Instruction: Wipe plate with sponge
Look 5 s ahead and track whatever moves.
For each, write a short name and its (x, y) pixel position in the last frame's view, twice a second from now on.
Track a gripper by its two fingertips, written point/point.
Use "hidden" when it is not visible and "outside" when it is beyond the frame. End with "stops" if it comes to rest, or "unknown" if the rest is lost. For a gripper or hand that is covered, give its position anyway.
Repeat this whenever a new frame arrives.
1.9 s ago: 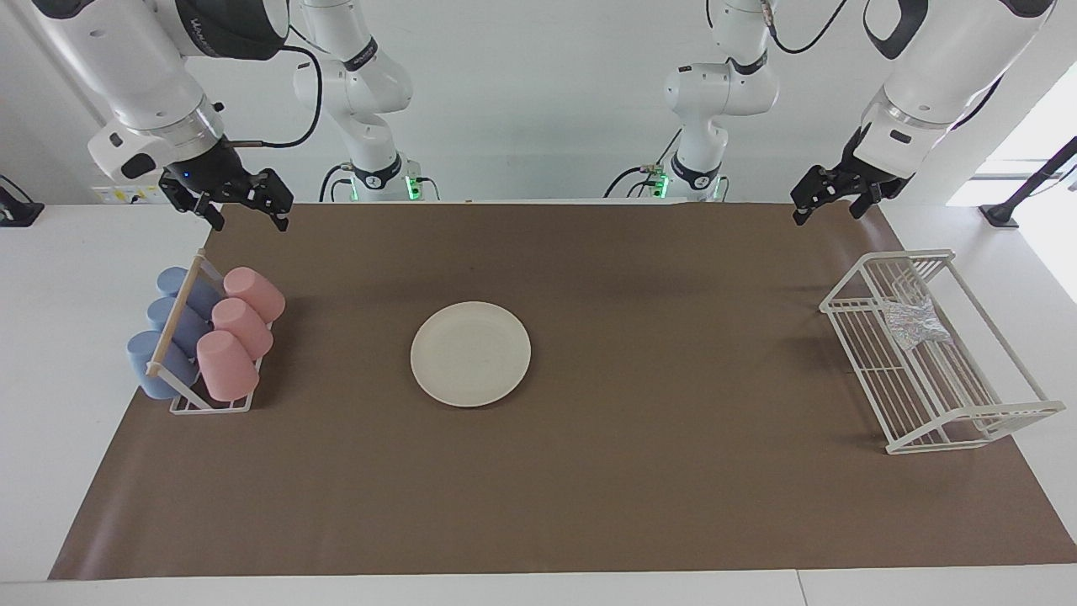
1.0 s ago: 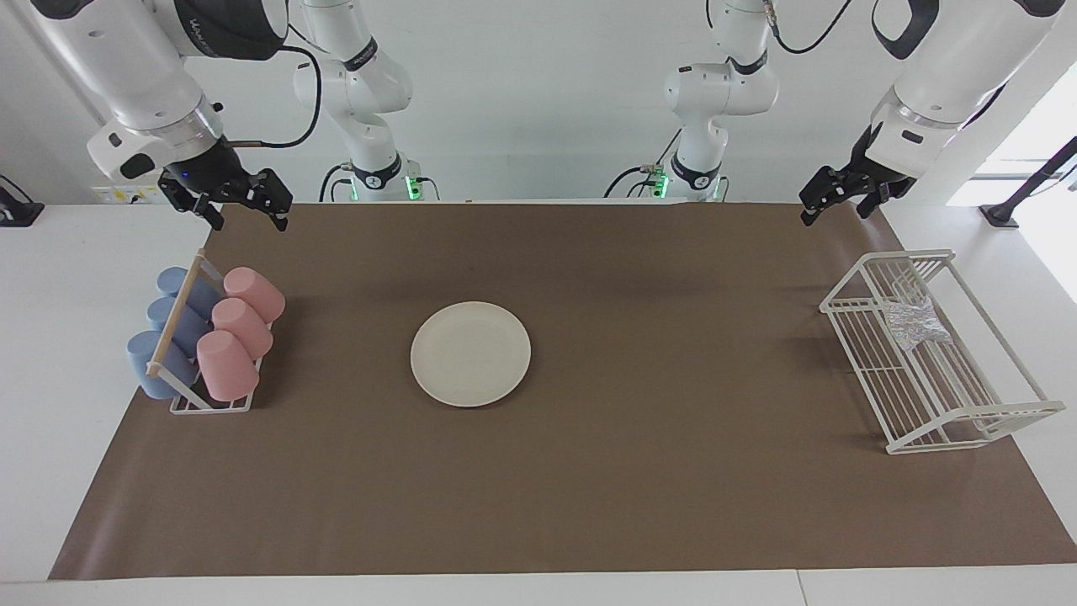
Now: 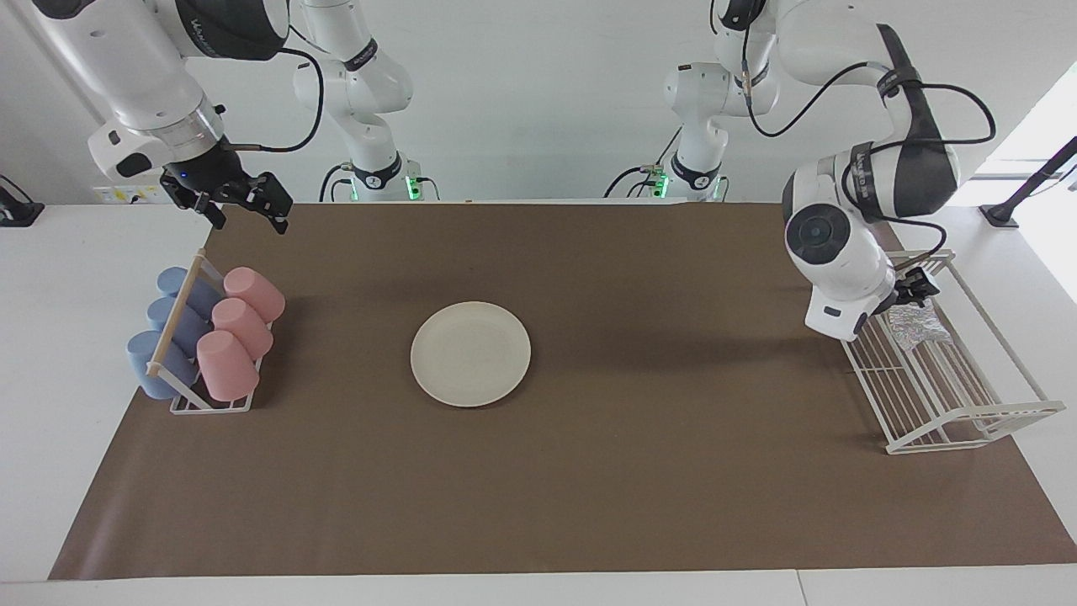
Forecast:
silver mesh sponge: (914, 322) (914, 322) (915, 322) (901, 317) (830, 295) (757, 277) (679, 266) (610, 238) (565, 213) (543, 200) (539, 197)
robot's left gripper: (861, 324)/(920, 302) (875, 341)/(931, 320) (893, 335)/(924, 323) (909, 326)/(912, 325) (881, 287)/(884, 285) (759, 280)/(762, 278) (695, 270)/(696, 270) (623, 235)/(623, 236) (585, 207)/(585, 208) (566, 193)/(566, 194) (560, 192)/(560, 194)
robot's right gripper: (223, 225)/(281, 230) (229, 223)/(283, 235) (236, 217)/(280, 241) (238, 226)/(280, 250) (249, 223)/(287, 251) (311, 203)/(327, 243) (345, 197)/(360, 238) (434, 183)/(441, 224) (459, 183)/(462, 222) (494, 172)/(497, 211) (527, 166)/(532, 202)

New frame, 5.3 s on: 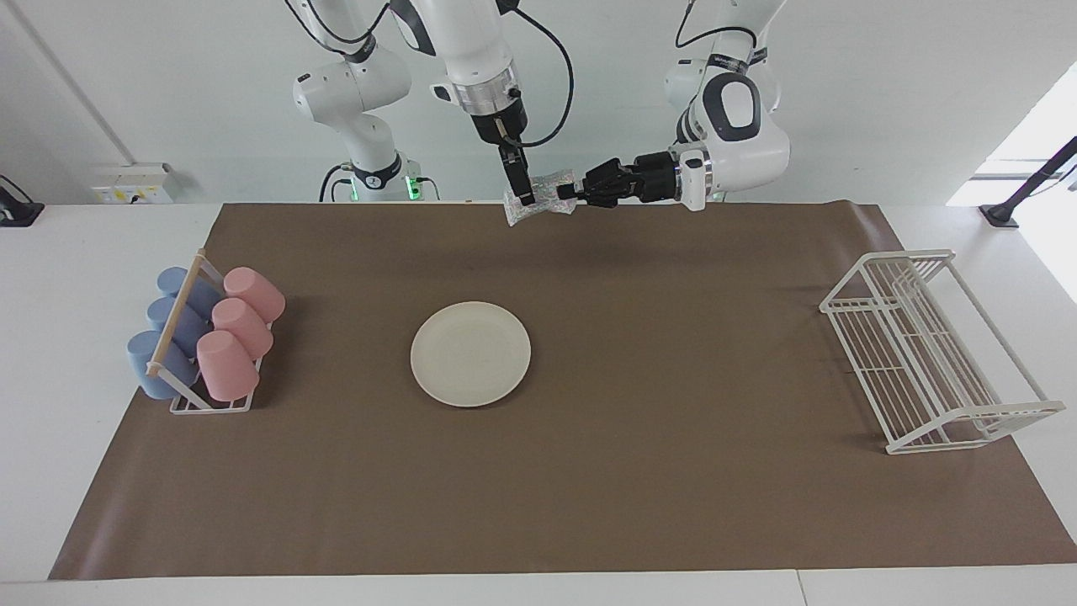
silver mesh sponge: (540, 197) (542, 196) (544, 195) (543, 204) (540, 233) (495, 333) (479, 345) (470, 348) (473, 348) (484, 344) (497, 336)
robot's left gripper: (561, 193)/(561, 194) (562, 190)/(562, 191) (562, 187)/(562, 188) (568, 176)/(568, 194) (592, 196)/(605, 214) (648, 225)/(675, 236) (687, 238)/(725, 244) (695, 240)/(734, 245) stops
robot's right gripper: (521, 170)/(529, 205) (528, 183)/(532, 201) (532, 194)/(533, 197) (530, 195)/(531, 198) (519, 284)/(520, 287) (484, 333)/(485, 336) (457, 354)/(459, 357) (454, 355)/(456, 358) (487, 343)/(488, 345) (440, 361)/(442, 364) (485, 344)/(487, 346)

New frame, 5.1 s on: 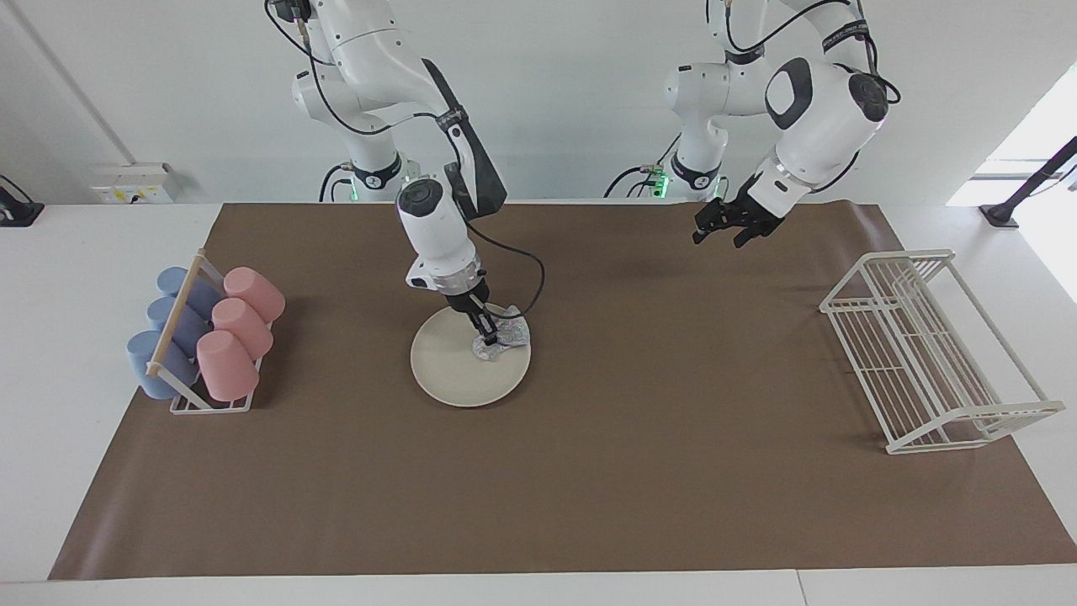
silver mesh sponge: (500, 335) (505, 326) (511, 263) (545, 195) (558, 190) (556, 190) (554, 191) (571, 207) (620, 230) (685, 248) (755, 248)
robot's left gripper: (697, 241)/(735, 245) (697, 241)/(735, 244) (672, 232)/(697, 236) (633, 200)/(637, 212) (587, 186)/(592, 201) (575, 195)/(576, 197) (575, 194)/(575, 194) (585, 203)/(586, 204) (626, 237)/(627, 237) (696, 254)/(698, 254) (772, 238)/(775, 236)
robot's right gripper: (489, 342)/(491, 344) (495, 321)/(496, 324) (489, 236)/(490, 240) (542, 193)/(542, 196) (545, 193)/(546, 196) (545, 193)/(546, 196) (535, 187)/(540, 202) (432, 189)/(466, 218) (302, 228)/(353, 239) (286, 255)/(343, 253) (259, 255)/(319, 250)

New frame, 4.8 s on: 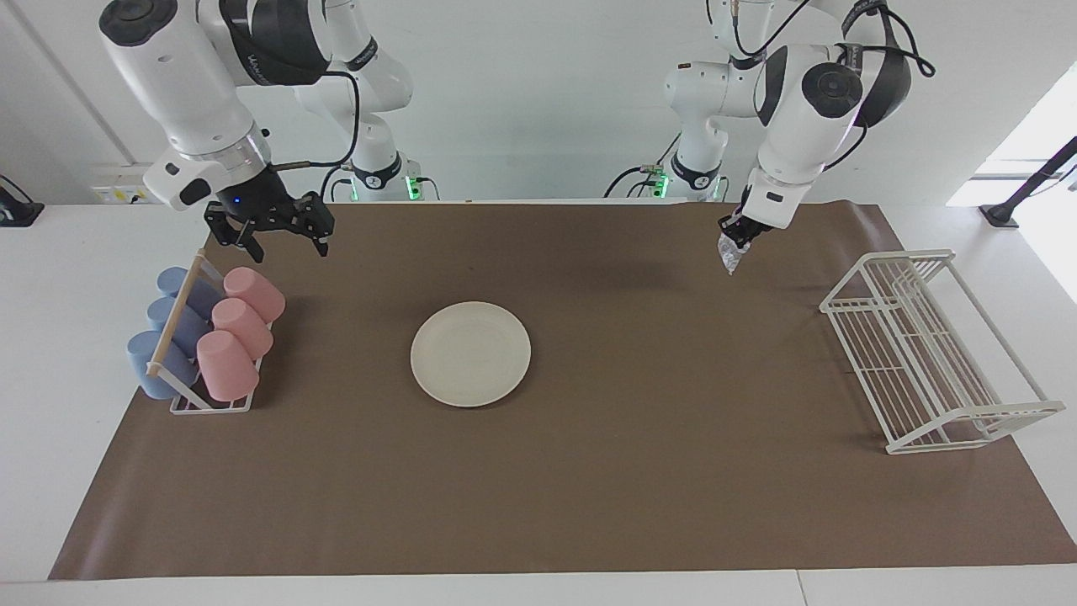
silver mesh sponge: (732, 249) (797, 246) (881, 261) (916, 302) (923, 322) stops
robot's left gripper: (738, 245)/(741, 244) (820, 244)/(823, 243) (887, 260)/(890, 258) (907, 316)/(909, 314) (910, 330)/(913, 328) (910, 333)/(913, 331) (891, 347)/(922, 319) (872, 343)/(914, 305) (842, 289)/(890, 256) (805, 224)/(854, 208) (776, 216)/(825, 211)
robot's right gripper: (264, 260)/(324, 254) (256, 254)/(316, 250) (233, 244)/(293, 242) stops

